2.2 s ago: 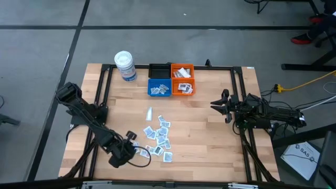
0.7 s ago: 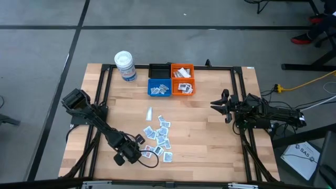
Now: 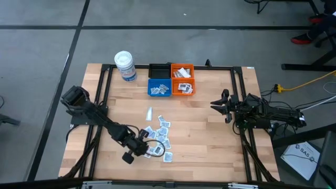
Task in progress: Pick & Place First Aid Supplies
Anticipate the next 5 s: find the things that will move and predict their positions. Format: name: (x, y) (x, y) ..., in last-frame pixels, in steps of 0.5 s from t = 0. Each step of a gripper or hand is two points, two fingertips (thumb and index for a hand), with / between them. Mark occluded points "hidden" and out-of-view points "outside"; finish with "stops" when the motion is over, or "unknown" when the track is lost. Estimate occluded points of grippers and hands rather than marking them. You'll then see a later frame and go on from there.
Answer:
robot's left gripper: (144, 150)/(144, 150) (148, 145)/(148, 145) (166, 128)/(166, 128) (172, 106)/(172, 106) (168, 84)/(168, 84) (166, 83)/(166, 84) (163, 79)/(165, 82) (164, 75)/(166, 79) (165, 88)/(165, 92) (157, 108)/(156, 113) (148, 116)/(147, 121)

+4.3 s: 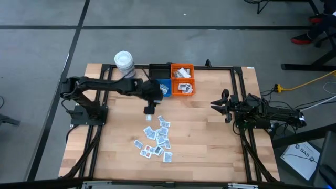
long white packet: (149, 113) hidden hidden hidden hidden hidden hidden hidden hidden (179, 76) (181, 73)
robot's left gripper: (161, 99)/(160, 104) (152, 118)/(150, 122) (149, 116)/(148, 121) (150, 116)/(149, 121) (151, 117)/(150, 121) (150, 121)/(150, 121) (157, 124)/(157, 124) (170, 115)/(170, 115) (177, 93)/(177, 93) (180, 75)/(180, 75) (180, 73)/(180, 73)

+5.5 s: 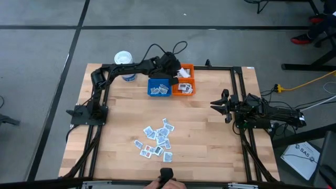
hand on the left: (171, 181)/(159, 178) (170, 181)/(159, 178) (169, 181)/(157, 179) (167, 184)/(154, 186) outside outside outside outside outside outside outside
robot's left gripper: (179, 69)/(179, 71) (178, 67)/(180, 72) (178, 67)/(180, 73) (174, 72)/(176, 77) (178, 86)/(179, 92) (171, 121)/(168, 127) (150, 140)/(145, 145) (139, 146)/(135, 152) (139, 145)/(141, 151) (139, 143)/(143, 148) (139, 144)/(141, 146)

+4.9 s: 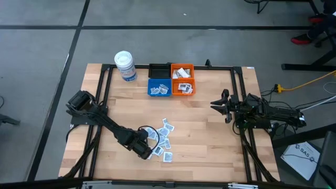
robot's left gripper: (140, 145)/(142, 148) (142, 142)/(142, 142) (150, 137)/(150, 137) (165, 130)/(165, 130) (170, 111)/(170, 111) (162, 92)/(163, 92) (157, 84)/(157, 84) (157, 87)/(157, 87) (157, 86)/(157, 88) (159, 82)/(161, 88) (165, 83)/(167, 88)

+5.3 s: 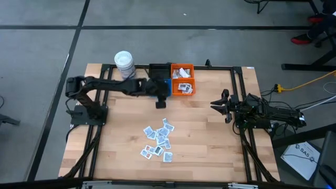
square white wipe packet: (148, 131) hidden hidden (148, 131) hidden hidden hidden hidden hidden (174, 128) (179, 118)
robot's left gripper: (170, 89)/(171, 95) (161, 120)/(159, 126) (150, 134)/(149, 140) (148, 135)/(147, 141) (149, 131)/(147, 136) (148, 131)/(146, 137) (147, 135)/(146, 136) (146, 139)/(146, 139) (157, 139)/(157, 139) (172, 131)/(172, 131) (179, 120)/(179, 120)

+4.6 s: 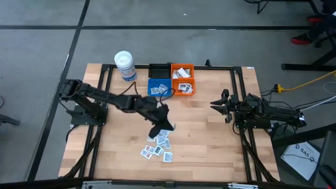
square white wipe packet: (174, 128) (181, 116) (178, 106) (175, 96) (172, 86) (177, 77) (177, 67) (162, 65) (155, 65) (156, 65) (163, 71)
hand on the right: outside outside outside outside (199, 188)/(205, 169) (212, 174)/(220, 153) (217, 161)/(227, 142) (195, 138)/(206, 119) (183, 125)/(193, 106) (184, 127)/(195, 110) (181, 137)/(190, 119)
robot's left gripper: (174, 130)/(174, 130) (180, 119)/(180, 119) (180, 112)/(180, 112) (179, 98)/(179, 98) (171, 88)/(171, 88) (175, 83)/(175, 83) (178, 68)/(178, 68) (162, 68)/(162, 68) (154, 67)/(154, 67) (156, 67)/(156, 67) (159, 64)/(160, 67)

